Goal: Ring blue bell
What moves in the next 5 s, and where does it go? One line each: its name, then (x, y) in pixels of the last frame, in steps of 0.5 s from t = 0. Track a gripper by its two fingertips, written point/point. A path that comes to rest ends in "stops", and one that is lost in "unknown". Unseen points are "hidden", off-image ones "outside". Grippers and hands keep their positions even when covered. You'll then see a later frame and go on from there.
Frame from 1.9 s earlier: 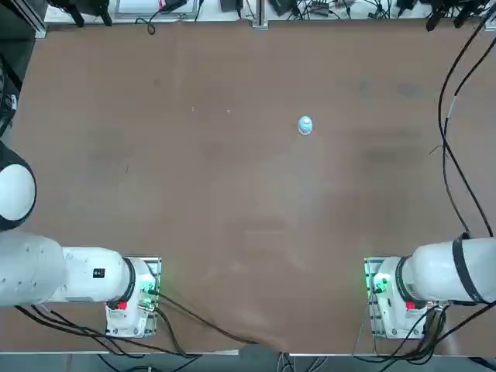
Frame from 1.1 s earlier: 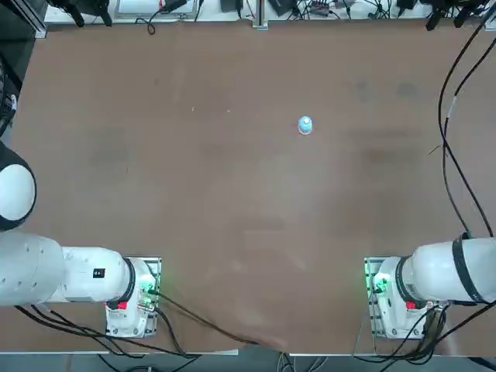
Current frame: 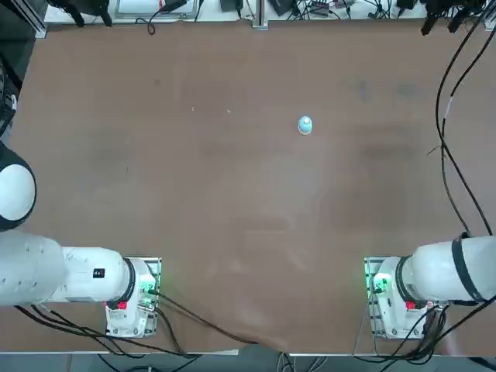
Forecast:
right gripper: (424, 34)/(451, 32) (424, 36)/(443, 35) (427, 38)/(440, 37) (427, 40)/(434, 41) (407, 47)/(413, 48) (367, 58)/(372, 59) (332, 77)/(336, 78) (312, 94)/(317, 94) (308, 104)/(313, 105) (304, 113)/(309, 114) (304, 117)/(308, 117)

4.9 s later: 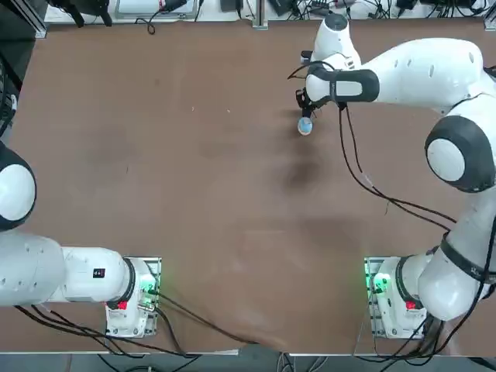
right gripper: (304, 116)/(308, 117) (304, 118)/(308, 119) (304, 119)/(308, 120) (304, 120)/(309, 121) (304, 122)/(309, 122) (303, 122)/(308, 122) (303, 121)/(308, 122) (303, 121)/(308, 122) (306, 116)/(311, 117) (312, 106)/(316, 107) (329, 81)/(336, 82)

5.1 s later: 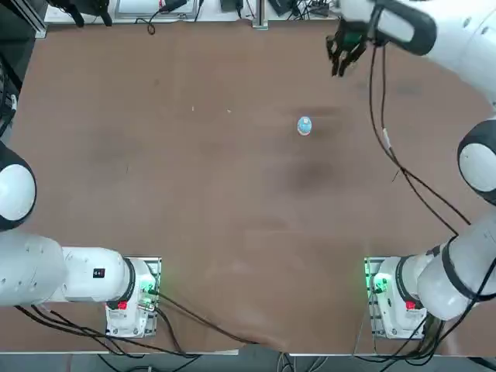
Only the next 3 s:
right gripper: (333, 75)/(341, 76) (361, 51)/(379, 52) (400, 40)/(426, 37) (421, 31)/(450, 27) (422, 27)/(451, 24) (422, 32)/(451, 29) (421, 32)/(449, 29)

